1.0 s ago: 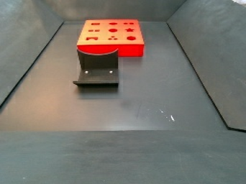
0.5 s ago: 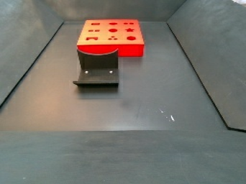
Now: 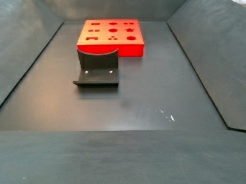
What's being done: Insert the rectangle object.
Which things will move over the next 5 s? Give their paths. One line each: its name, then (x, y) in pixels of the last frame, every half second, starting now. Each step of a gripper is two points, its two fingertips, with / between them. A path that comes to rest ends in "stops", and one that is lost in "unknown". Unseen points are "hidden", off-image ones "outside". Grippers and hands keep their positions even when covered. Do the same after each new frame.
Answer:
purple rectangular peg: hidden hidden (111, 0) (107, 1) (101, 3) (96, 4) (95, 6) (91, 7) (95, 10) (95, 12) (95, 15)
robot gripper: outside outside outside outside outside outside outside (85, 0)/(96, 1) (89, 4)/(100, 5) (89, 7)/(100, 7) (90, 10)/(100, 10)

